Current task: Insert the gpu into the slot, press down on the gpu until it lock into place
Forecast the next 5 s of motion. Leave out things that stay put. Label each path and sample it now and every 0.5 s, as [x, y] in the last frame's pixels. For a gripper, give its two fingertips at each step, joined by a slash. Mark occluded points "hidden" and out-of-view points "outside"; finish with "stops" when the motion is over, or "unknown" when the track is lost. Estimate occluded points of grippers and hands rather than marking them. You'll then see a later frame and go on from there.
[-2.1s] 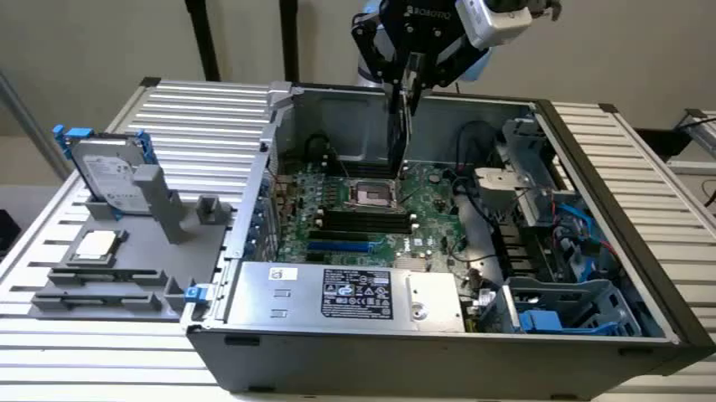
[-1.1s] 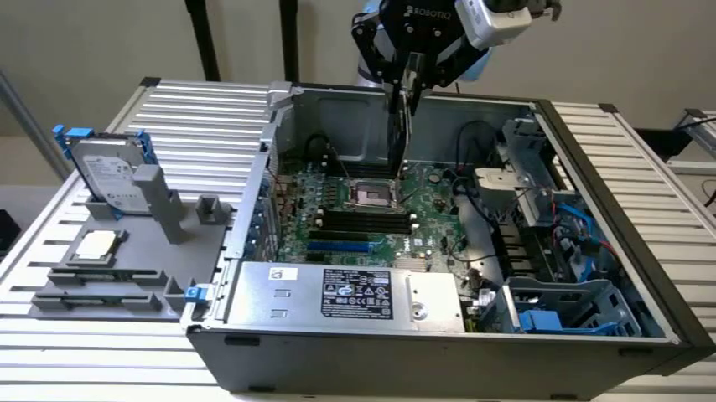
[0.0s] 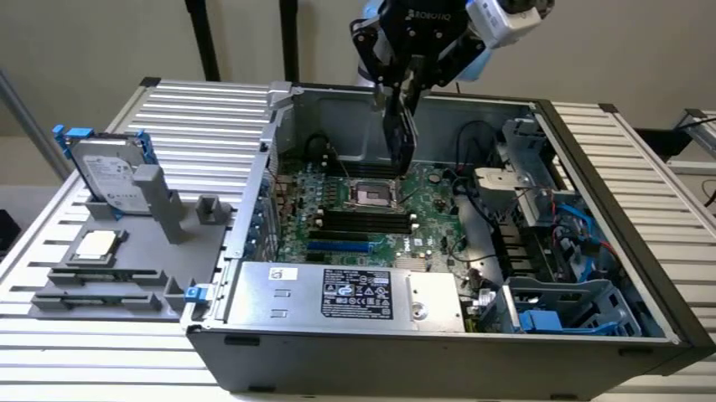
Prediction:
graphics card with black cooler: [398, 126] [397, 127] [396, 127] [395, 128] [394, 129] [393, 130] [392, 130] [391, 131] [389, 132] stops
gripper: [404, 110]/[390, 110] [403, 111]/[389, 112] [402, 113]/[389, 114] [401, 115]/[388, 117] [401, 119]/[390, 122] [401, 122]/[390, 126] [400, 123]/[390, 128] [399, 121]/[390, 126] [398, 121]/[390, 127] stops

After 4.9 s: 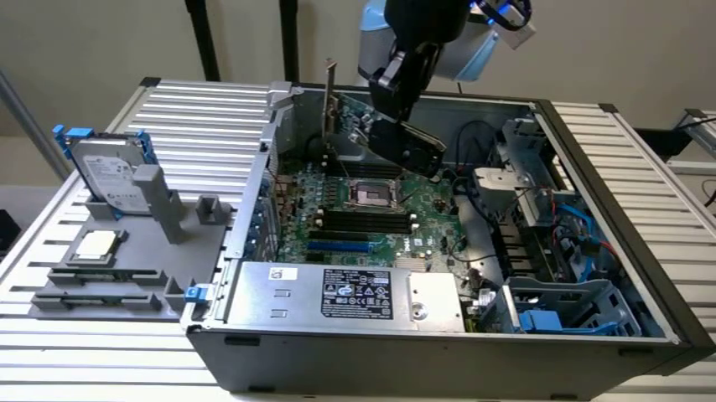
graphics card with black cooler: [386, 134] [384, 136] [383, 138] [381, 142] [380, 146] [378, 149] [377, 153] [372, 158] [365, 164] [359, 171] [356, 176]
gripper: [395, 124]/[388, 131] [393, 126]/[388, 133] [391, 128]/[387, 136] [390, 130]/[387, 138] [388, 132]/[387, 140] [387, 134]/[386, 143] [386, 140]/[386, 149] [382, 148]/[382, 157] [372, 154]/[372, 163] [367, 160]/[366, 170] [363, 167]/[362, 177]

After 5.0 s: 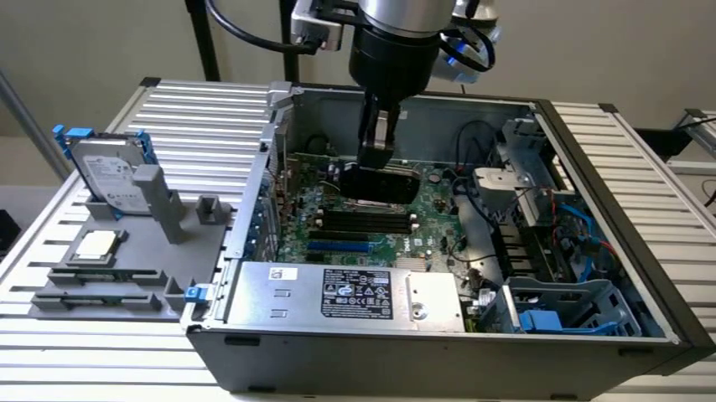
graphics card with black cooler: [356, 176] [352, 183] [350, 190] [350, 195] [349, 201] [347, 206] [345, 211] [343, 215] [341, 217] stops
gripper: [363, 167]/[362, 177] [357, 175]/[356, 185] [359, 180]/[358, 190] [359, 185]/[359, 195] [357, 190]/[357, 200] [356, 196]/[356, 206] [355, 202]/[355, 212] [354, 206]/[354, 216] [352, 210]/[352, 220] stops

